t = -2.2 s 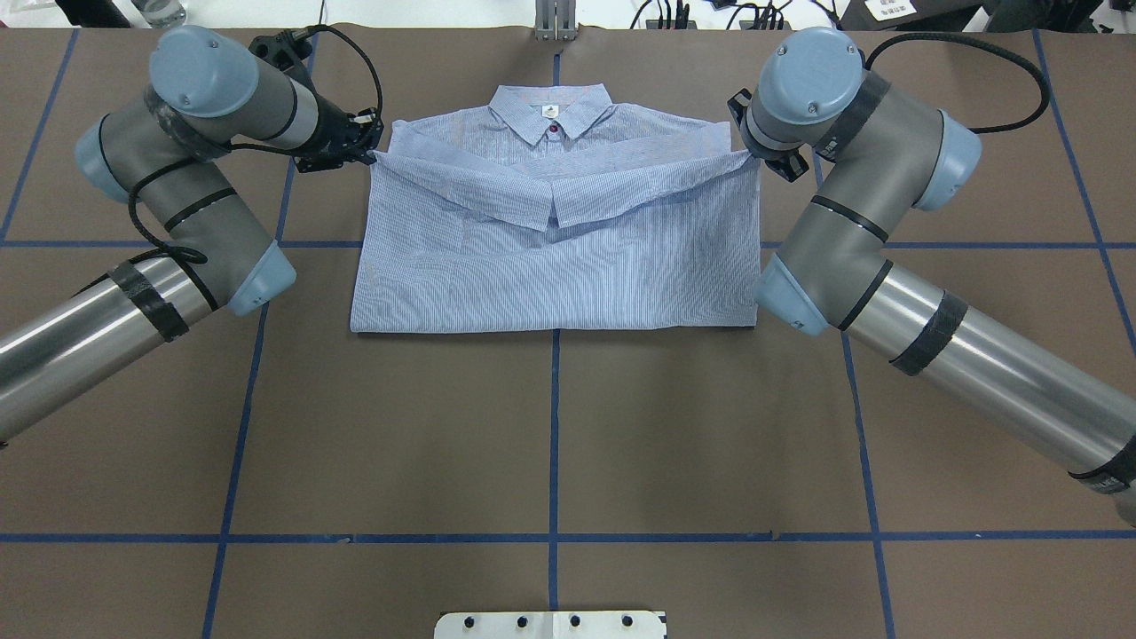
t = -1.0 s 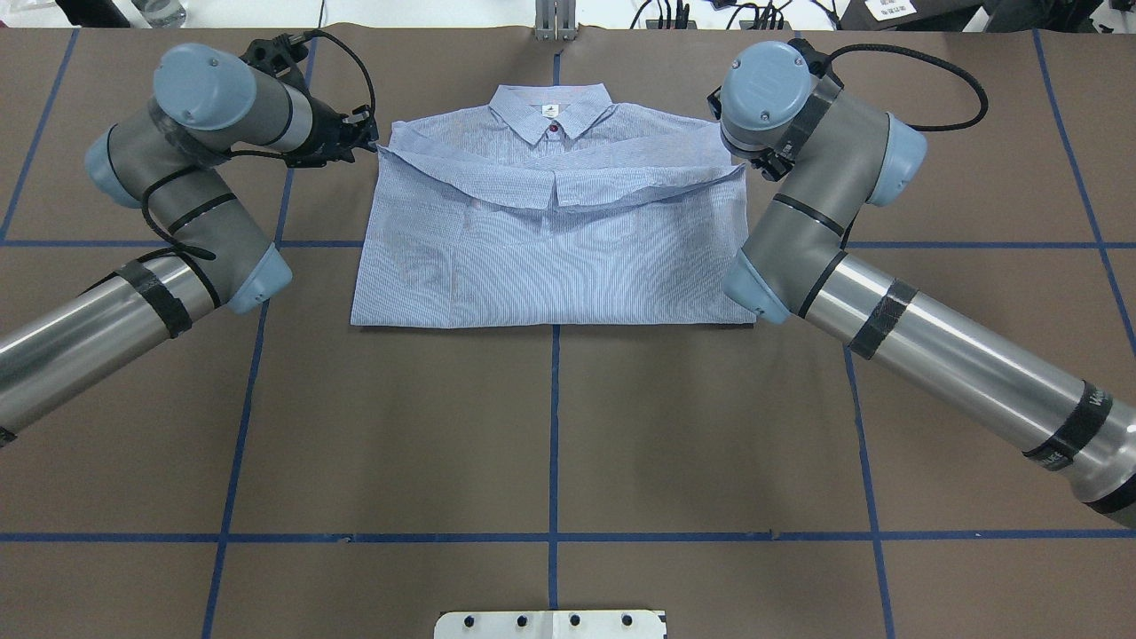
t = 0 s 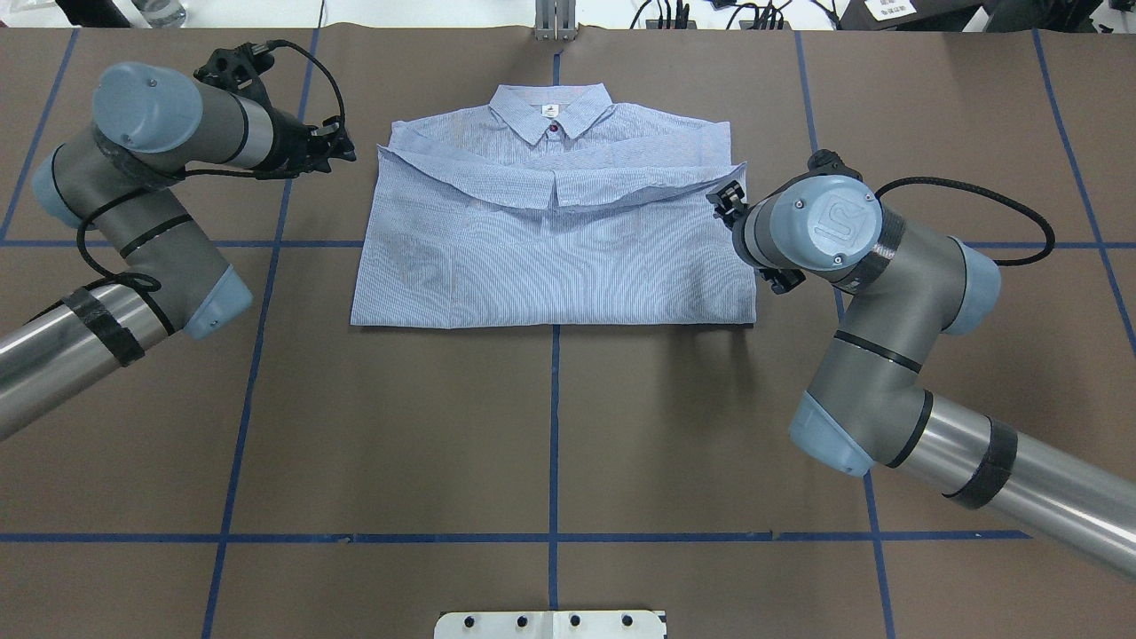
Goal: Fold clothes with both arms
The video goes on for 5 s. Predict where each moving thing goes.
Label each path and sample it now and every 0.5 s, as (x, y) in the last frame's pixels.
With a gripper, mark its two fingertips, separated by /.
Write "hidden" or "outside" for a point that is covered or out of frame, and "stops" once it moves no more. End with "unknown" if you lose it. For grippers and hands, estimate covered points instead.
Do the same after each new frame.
robot's right gripper: (720, 216)/(758, 268) (719, 173)/(753, 225) (725, 134)/(759, 182) (719, 133)/(754, 176) (728, 148)/(744, 167) (741, 134)/(742, 135) (730, 109)/(731, 110) (742, 117)/(743, 118) (727, 115)/(730, 118) (708, 94)/(735, 128) (721, 169)/(752, 208)

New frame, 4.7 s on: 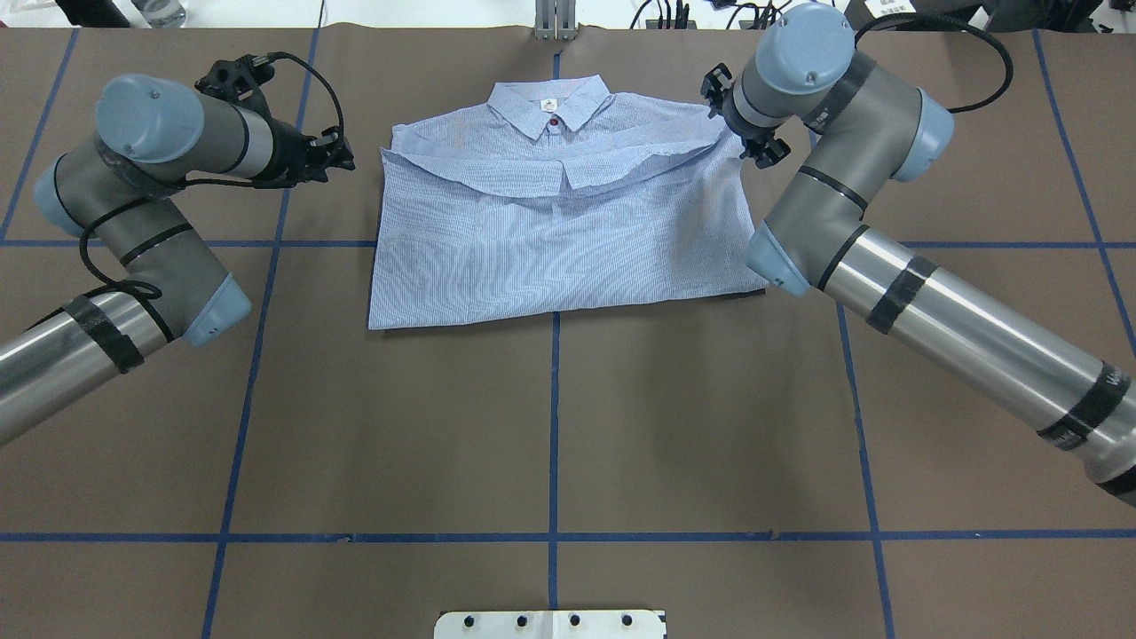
light blue striped shirt: (563, 208) (563, 208) (563, 208) (563, 208) (563, 208) (563, 208) (562, 208) (562, 210) (573, 239) (613, 334) (641, 398)
robot's left gripper: (326, 175)/(351, 164) (326, 176)/(351, 165) (326, 176)/(351, 165) (326, 176)/(351, 165) (326, 176)/(351, 165) (324, 177)/(349, 166) (319, 180)/(344, 169) (319, 180)/(344, 169) (324, 176)/(349, 165) (328, 179)/(353, 168) (331, 212)/(359, 198)
robot's right gripper: (714, 118)/(743, 155) (733, 199)/(764, 237) (738, 240)/(769, 279) (741, 250)/(772, 289) (742, 268)/(772, 304) (742, 271)/(765, 299) (750, 267)/(765, 287) (753, 272)/(754, 273) (740, 332)/(741, 333) (735, 507)/(737, 508) (742, 619)/(761, 631)

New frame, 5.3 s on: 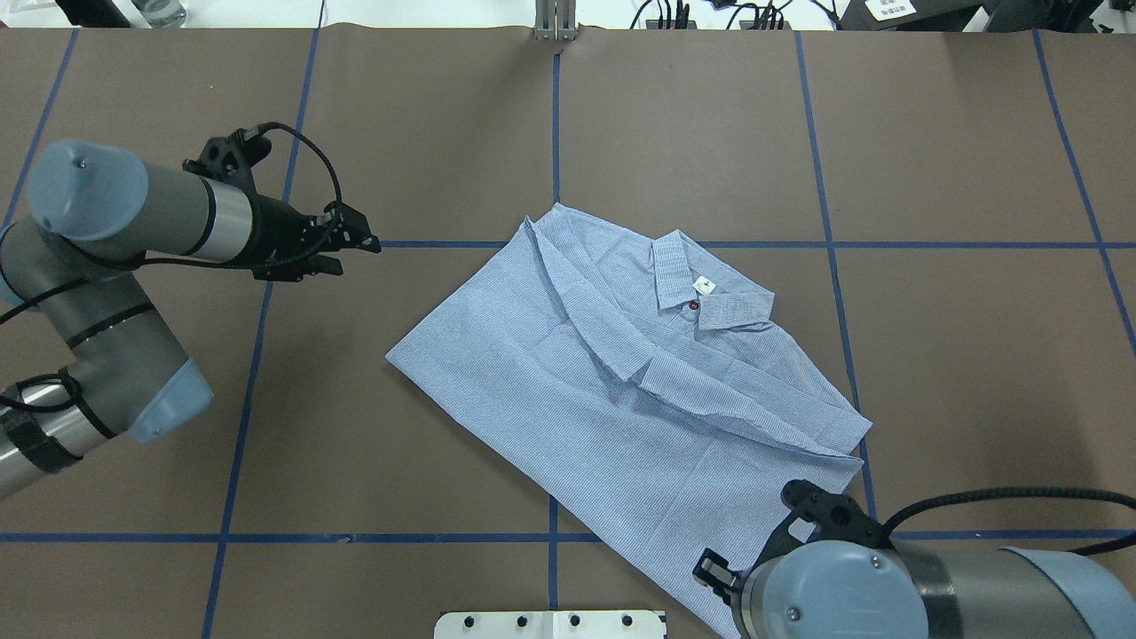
light blue striped shirt: (641, 398) (641, 398) (641, 398) (641, 398) (639, 397) (620, 383) (573, 344) (564, 322) (557, 306) stops
robot's left gripper: (343, 263)/(376, 245) (376, 351)/(412, 328) (380, 361)/(415, 339) (383, 363)/(414, 343) (394, 358)/(402, 353) (394, 308)/(394, 308) (413, 161)/(413, 161) (455, 103)/(456, 102) (456, 96)/(462, 93) (361, 104)/(401, 86) (308, 131)/(348, 114)
robot's right gripper: (726, 595)/(776, 629) (703, 441)/(772, 496) (701, 403)/(769, 454) (694, 397)/(760, 446) (688, 391)/(753, 440) (686, 380)/(751, 431) (690, 371)/(753, 422) (672, 354)/(732, 404) (650, 342)/(707, 389) (607, 360)/(665, 401) (590, 439)/(652, 443)

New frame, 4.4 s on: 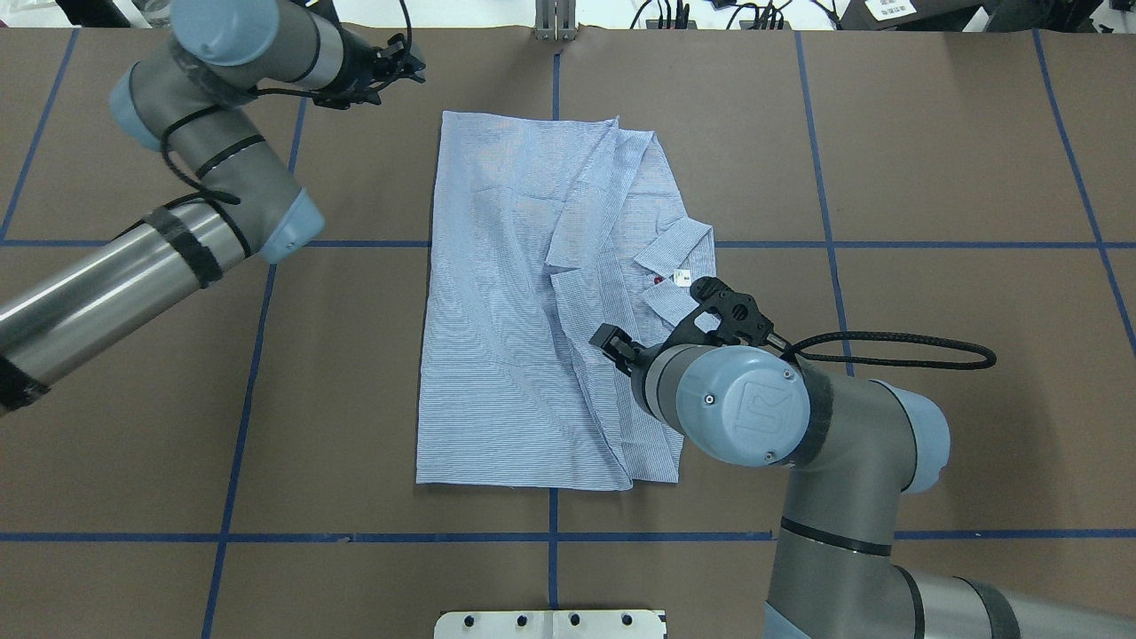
light blue striped shirt: (557, 307) (557, 307) (557, 307) (557, 307) (558, 305) (559, 304) (570, 312) (584, 321) stops
robot's left gripper: (380, 98)/(417, 80) (310, 129)/(350, 112) (299, 140)/(339, 123) stops
robot's right gripper: (611, 351)/(668, 394) (590, 431)/(656, 440) (597, 456)/(640, 439) (597, 455)/(633, 435) (609, 448)/(615, 444) (623, 432)/(624, 431) (680, 429)/(681, 429) (694, 440)/(696, 439) (682, 429)/(730, 409) (641, 403)/(703, 377) (649, 401)/(709, 373)

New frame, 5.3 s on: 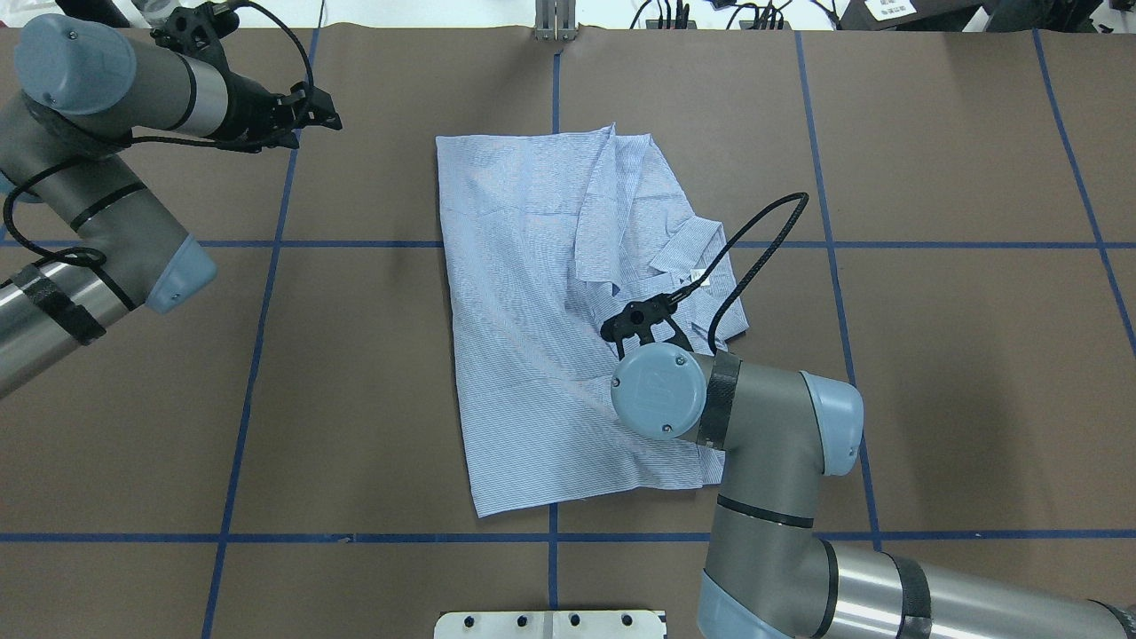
robot's left gripper: (298, 141)/(338, 124) (298, 140)/(337, 123) (297, 139)/(337, 122) (294, 140)/(333, 123) (274, 147)/(314, 130) (272, 148)/(311, 130) (268, 144)/(308, 126) (260, 135)/(300, 116) stops
robot's right gripper: (653, 404)/(712, 376) (667, 398)/(726, 368) (728, 384)/(785, 349) (712, 355)/(771, 320) (638, 324)/(699, 293) (614, 323)/(672, 295) (684, 310)/(741, 280) (735, 287)/(791, 251) (665, 316)/(724, 286) (647, 349)/(706, 319) (656, 377)/(712, 346)

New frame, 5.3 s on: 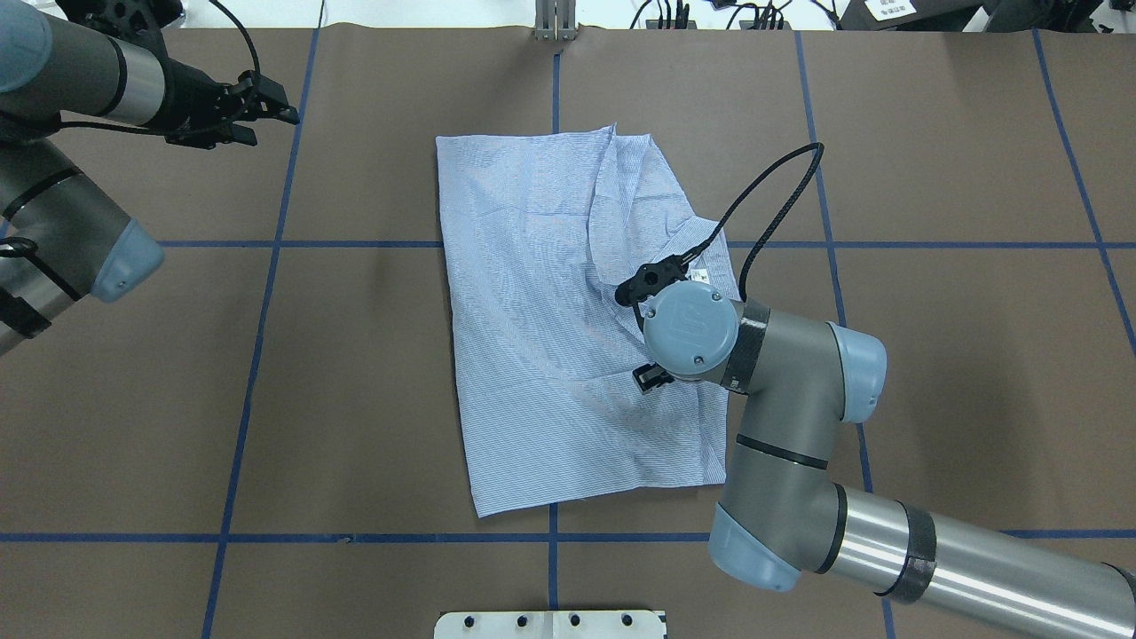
robot's left gripper: (256, 137)/(296, 119) (255, 134)/(294, 115) (248, 124)/(288, 104) (244, 124)/(283, 104) (234, 133)/(273, 112) stops
robot's right gripper: (662, 376)/(719, 344) (684, 356)/(738, 322) (728, 327)/(783, 291) (671, 283)/(730, 250) (592, 269)/(652, 242) (616, 280)/(671, 252) (700, 262)/(752, 227) (745, 246)/(797, 207) (742, 249)/(805, 220) (716, 292)/(788, 300) (712, 370)/(776, 408)

